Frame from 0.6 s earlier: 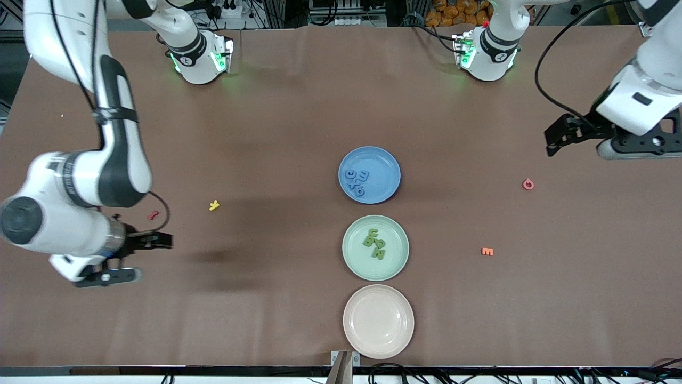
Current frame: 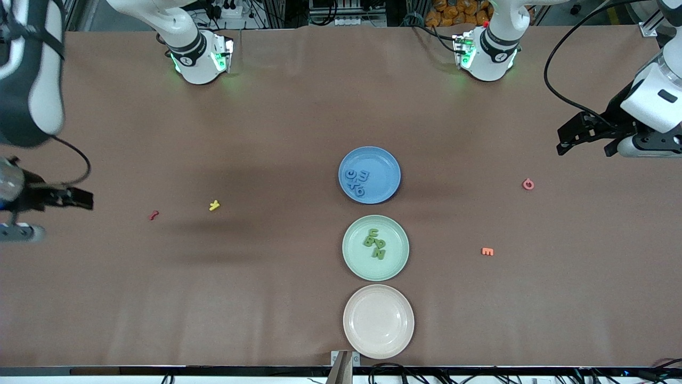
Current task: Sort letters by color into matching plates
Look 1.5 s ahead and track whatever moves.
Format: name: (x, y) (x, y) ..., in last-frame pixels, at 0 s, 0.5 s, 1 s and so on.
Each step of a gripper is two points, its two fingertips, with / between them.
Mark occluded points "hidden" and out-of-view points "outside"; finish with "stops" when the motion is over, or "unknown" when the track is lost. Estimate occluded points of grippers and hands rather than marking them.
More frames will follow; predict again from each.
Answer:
robot's right gripper: (48, 208)/(91, 207) outside/(46, 140) (21, 129)/(67, 134) (30, 140)/(74, 144)

